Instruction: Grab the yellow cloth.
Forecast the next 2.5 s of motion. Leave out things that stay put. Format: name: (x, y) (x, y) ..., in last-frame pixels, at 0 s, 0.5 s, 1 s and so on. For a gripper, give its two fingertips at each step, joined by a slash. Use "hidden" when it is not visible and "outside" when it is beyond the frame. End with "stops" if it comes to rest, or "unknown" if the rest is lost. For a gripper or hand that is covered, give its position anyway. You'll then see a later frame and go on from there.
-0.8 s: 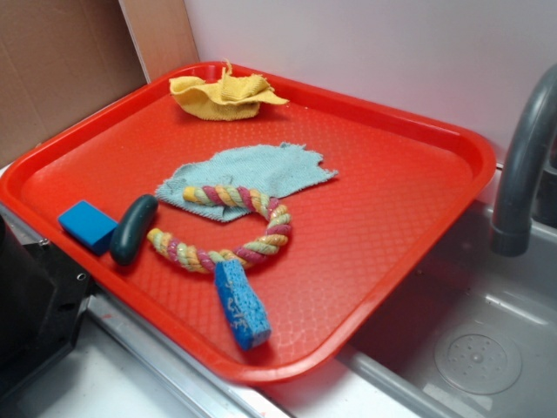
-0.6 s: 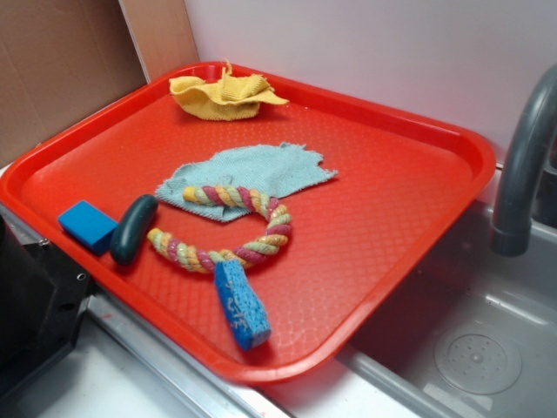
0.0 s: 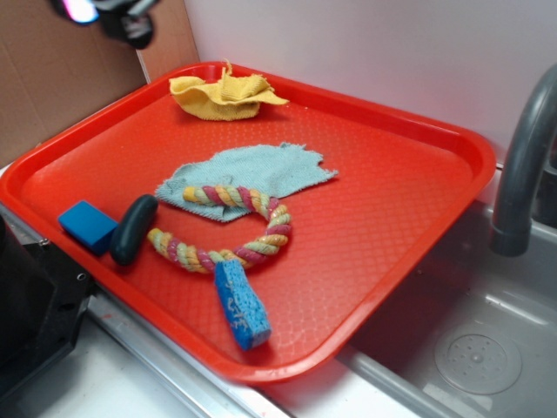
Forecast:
robot's right gripper: (97, 30)/(142, 48) (152, 53)/(193, 73) (168, 69)/(208, 91) (221, 101)/(263, 124) (239, 85)/(280, 106) (235, 94)/(258, 105)

